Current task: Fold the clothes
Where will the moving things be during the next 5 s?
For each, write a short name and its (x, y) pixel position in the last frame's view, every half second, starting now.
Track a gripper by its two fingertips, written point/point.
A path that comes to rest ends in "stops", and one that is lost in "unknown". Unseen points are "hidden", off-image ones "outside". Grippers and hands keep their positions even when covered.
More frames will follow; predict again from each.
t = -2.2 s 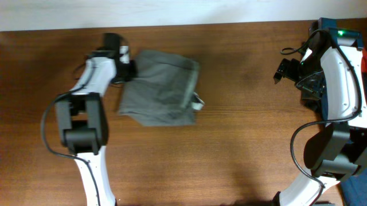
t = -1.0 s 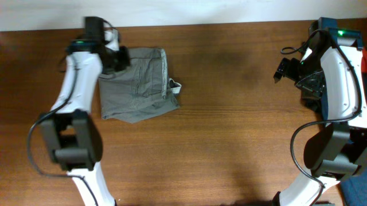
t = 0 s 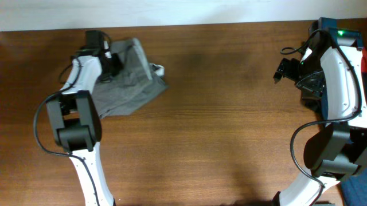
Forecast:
folded grey shorts: (123, 80) (81, 87) (56, 92) (56, 92) (56, 92) (56, 89) (57, 74) (56, 60) stops
robot's left gripper: (114, 71)/(114, 71) (59, 88)/(59, 88) (43, 91)/(43, 91) (30, 132)/(39, 105) (52, 141)/(52, 141) (48, 129)/(48, 129) (58, 101)/(58, 101) (58, 86)/(58, 86) (58, 84)/(58, 84) (61, 92)/(61, 92) (46, 51)/(46, 51)

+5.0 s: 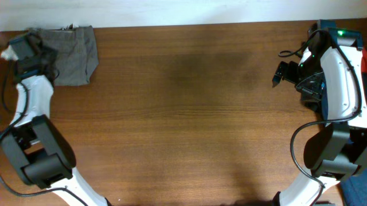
robot's left gripper: (46, 51)/(46, 51) (64, 41)/(64, 41) (71, 56)/(71, 56) (48, 26)/(48, 26) (27, 50)/(27, 50) (29, 65)/(30, 64) (46, 45)/(47, 44) (60, 58)/(61, 57) (30, 18)/(61, 11) (50, 44)/(84, 42) (93, 88)/(123, 93)
robot's right gripper: (273, 86)/(301, 99) (273, 88)/(301, 101) (273, 89)/(301, 102) (273, 91)/(301, 103) (273, 92)/(301, 104) (273, 94)/(301, 106) (273, 94)/(301, 106) (273, 93)/(301, 105) (273, 98)/(302, 110) (268, 101)/(301, 108) (275, 146)/(313, 143)

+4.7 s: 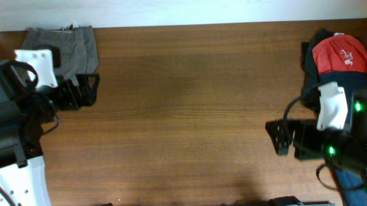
robot's left gripper: (65, 78)/(98, 76) (103, 91)/(132, 97) (105, 91)/(133, 97) (105, 91)/(133, 97) (105, 91)/(133, 97) (105, 91)/(133, 97) (105, 91)/(133, 97) (105, 91)/(133, 97) (105, 91)/(133, 97) (105, 91)/(133, 97) (103, 100)/(133, 106)
robot's right gripper: (267, 126)/(302, 125) (279, 146)/(317, 144) (279, 145)/(318, 144) (279, 145)/(318, 144) (283, 135)/(321, 134) (259, 125)/(291, 120) (257, 123)/(288, 117) (254, 126)/(283, 122) stops

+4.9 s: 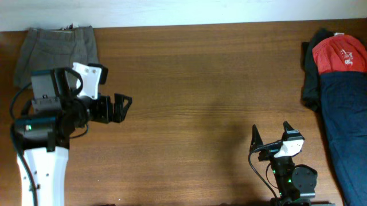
robot's left gripper: (102, 97)/(131, 101) (110, 118)/(140, 125) (113, 132)/(141, 138) (102, 128)/(132, 131) (99, 130)/(129, 131) stops

